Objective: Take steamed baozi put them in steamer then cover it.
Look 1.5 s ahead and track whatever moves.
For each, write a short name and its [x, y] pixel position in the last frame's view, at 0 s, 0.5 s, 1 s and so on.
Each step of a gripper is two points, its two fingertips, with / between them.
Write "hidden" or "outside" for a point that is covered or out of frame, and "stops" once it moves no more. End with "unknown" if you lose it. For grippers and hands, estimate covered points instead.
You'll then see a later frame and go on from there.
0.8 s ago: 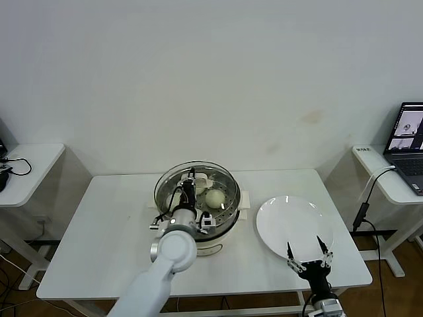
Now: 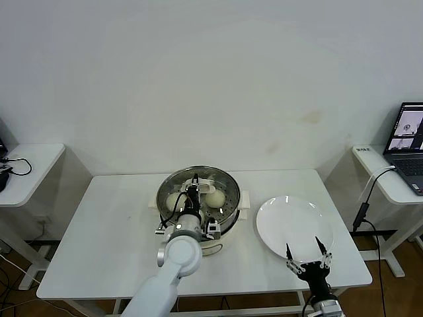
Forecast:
robot's left gripper: [197, 175]/[197, 176] [196, 172]/[197, 180] [190, 172]/[196, 191] [148, 199]/[174, 215]

